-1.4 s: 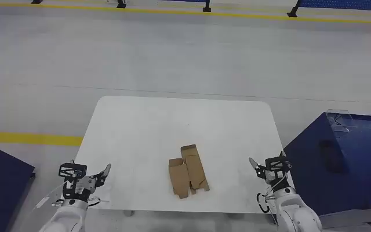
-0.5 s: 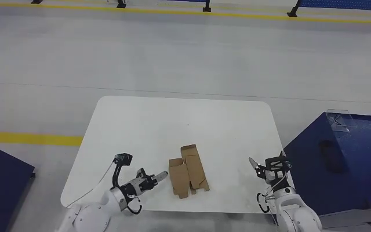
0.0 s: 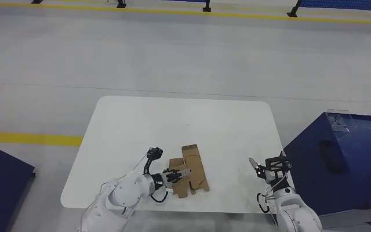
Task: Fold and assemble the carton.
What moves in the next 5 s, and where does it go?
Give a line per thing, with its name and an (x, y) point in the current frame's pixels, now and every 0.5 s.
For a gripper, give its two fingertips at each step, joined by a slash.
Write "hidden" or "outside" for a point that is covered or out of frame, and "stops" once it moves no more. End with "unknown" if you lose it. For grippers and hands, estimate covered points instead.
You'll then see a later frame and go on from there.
brown cardboard carton: (189, 172) (190, 171) (191, 170) (195, 168) (201, 174) (207, 173) (211, 177) (211, 177) (211, 176) (211, 176) (224, 170)
robot's left gripper: (172, 174)/(191, 170) (167, 173)/(185, 167) (175, 174)/(182, 171) (183, 167)/(183, 167) (187, 175)/(187, 175) (192, 174)/(192, 174) (195, 178)/(195, 178) (168, 168)/(171, 163) (161, 168)/(164, 162) stops
robot's right gripper: (247, 160)/(281, 153) (247, 160)/(281, 153) (247, 160)/(281, 153) (247, 160)/(281, 153) (241, 161)/(245, 160) (232, 166)/(224, 168) (221, 168)/(216, 171) (217, 170)/(216, 170) (217, 170)/(216, 170) (217, 170)/(216, 170) (234, 158)/(234, 158)

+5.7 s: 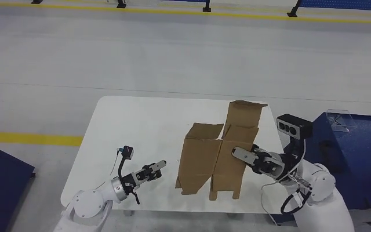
brown cardboard carton: (217, 154) (220, 161) (184, 153) (222, 144) (208, 142) (189, 153) (188, 174) (187, 194) (225, 175) (252, 151) (204, 137)
robot's right gripper: (232, 150)/(231, 150) (214, 154)/(213, 155) (181, 164)/(181, 164) (229, 141)/(228, 141) (228, 133)/(227, 133) (205, 141)/(204, 141) (261, 160)/(261, 158) (206, 215)/(207, 215) (225, 196)/(225, 196) (274, 127)/(274, 126) (217, 141)/(217, 140)

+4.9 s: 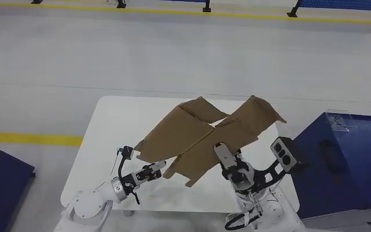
brown cardboard carton: (204, 137) (203, 135) (223, 151) (254, 120) (198, 152) (185, 171) (181, 172) (180, 176) (185, 186) (190, 188) (206, 163)
robot's left gripper: (161, 168)/(164, 162) (161, 168)/(164, 162) (161, 168)/(164, 162) (161, 168)/(164, 162) (149, 158)/(150, 147) (163, 170)/(163, 160) (170, 168)/(170, 166) (169, 167)/(169, 167) (175, 180)/(175, 180) (178, 182)/(177, 181) (161, 164)/(155, 157)
robot's right gripper: (217, 144)/(217, 144) (220, 140)/(219, 139) (210, 151)/(210, 152) (238, 125)/(237, 125) (209, 147)/(209, 147) (194, 165)/(194, 166) (189, 168)/(189, 168) (200, 157)/(196, 169) (210, 152)/(204, 165) (205, 158)/(205, 158) (227, 134)/(227, 134)

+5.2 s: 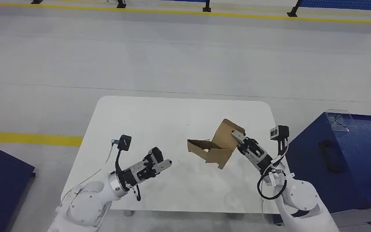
brown cardboard carton: (216, 147) (214, 152) (212, 157) (212, 159) (212, 159) (214, 155) (219, 151) (225, 148) (221, 147) (219, 149) (216, 151)
robot's left gripper: (163, 152)/(170, 163) (178, 144)/(198, 175) (198, 165)/(212, 206) (206, 171)/(218, 210) (206, 170)/(219, 208) (201, 165)/(215, 202) (182, 150)/(205, 190) (167, 141)/(201, 175) (174, 148)/(210, 174) (172, 139)/(207, 162) (181, 136)/(211, 157)
robot's right gripper: (232, 131)/(232, 131) (225, 137)/(225, 138) (222, 136)/(222, 136) (210, 145)/(210, 145) (212, 143)/(212, 143) (217, 137)/(217, 137) (220, 129)/(220, 129) (216, 135)/(216, 135) (212, 136)/(212, 137) (210, 139)/(210, 139) (208, 141)/(208, 141)

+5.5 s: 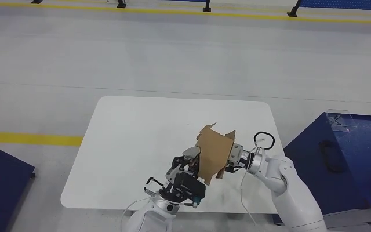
brown cardboard carton: (214, 153) (211, 152) (208, 150) (213, 152) (227, 155) (234, 153) (232, 152) (231, 151) (232, 156) (234, 162) (233, 161)
robot's left gripper: (198, 146)/(199, 146) (197, 146)/(198, 147) (198, 137)/(198, 137) (196, 137)/(197, 137) (211, 145)/(211, 145) (214, 149)/(214, 149) (212, 149)/(212, 149) (213, 154)/(213, 154) (214, 160)/(214, 160) (215, 167)/(216, 166) (216, 169)/(217, 169)
robot's right gripper: (208, 142)/(207, 142) (233, 125)/(219, 146) (259, 112)/(243, 136) (263, 110)/(245, 135) (281, 103)/(262, 126) (281, 103)/(262, 126) (287, 103)/(263, 125) (256, 121)/(240, 154) (263, 123)/(243, 159) (247, 130)/(235, 153) (237, 146)/(236, 147)

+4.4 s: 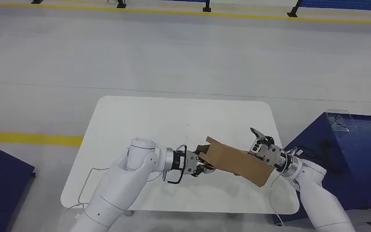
brown cardboard carton: (235, 162) (233, 161) (235, 159) (235, 159) (233, 165) (234, 164) (235, 164) (239, 161) (254, 147) (251, 149) (254, 146)
robot's left gripper: (215, 166)/(215, 166) (216, 169)/(216, 168) (213, 177)/(217, 159) (198, 154)/(185, 113) (202, 151)/(191, 112) (210, 159)/(204, 122) (214, 165)/(210, 127) (212, 160)/(206, 121) (201, 155)/(187, 123) (213, 165)/(216, 137) (218, 169)/(223, 140)
robot's right gripper: (253, 127)/(237, 153) (238, 143)/(236, 148) (238, 144)/(238, 144) (239, 149)/(239, 149) (237, 152)/(237, 152) (238, 155)/(238, 155) (240, 156)/(240, 157) (243, 153)/(242, 154) (264, 132)/(264, 132) (260, 136)/(260, 137) (261, 135)/(260, 135)

